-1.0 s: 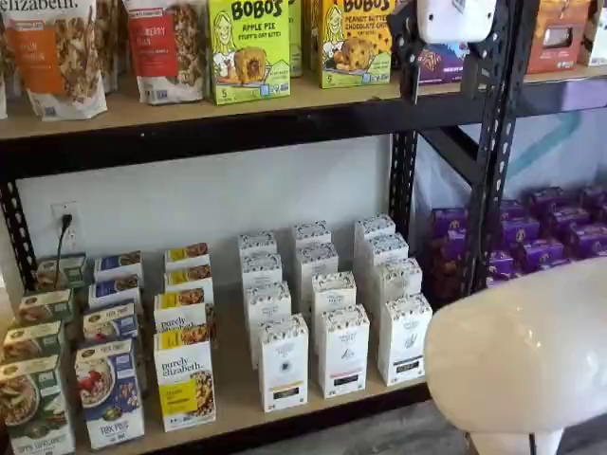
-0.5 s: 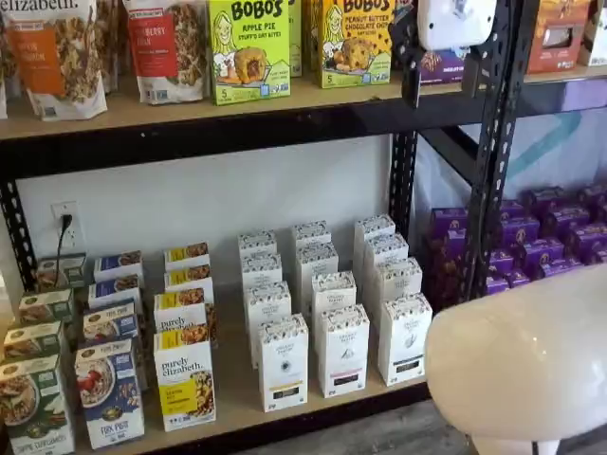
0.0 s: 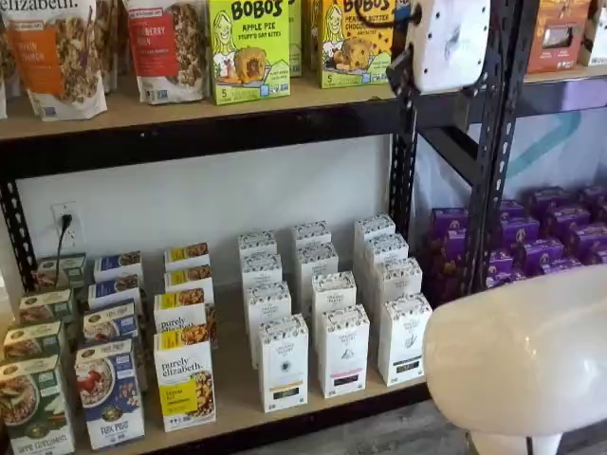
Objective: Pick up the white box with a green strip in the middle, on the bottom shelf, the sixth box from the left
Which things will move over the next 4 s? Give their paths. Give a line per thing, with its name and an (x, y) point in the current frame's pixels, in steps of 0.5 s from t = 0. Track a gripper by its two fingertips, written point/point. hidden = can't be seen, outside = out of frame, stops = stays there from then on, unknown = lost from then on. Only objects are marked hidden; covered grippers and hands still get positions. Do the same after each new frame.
white gripper with black fingers: (409, 137)/(466, 132) (391, 190)/(444, 184) (394, 229)/(442, 220) (394, 253)/(439, 244) (394, 273)/(436, 264) (393, 292)/(433, 282) (393, 305)/(431, 297) (384, 307)/(424, 299) (381, 301)/(420, 294)

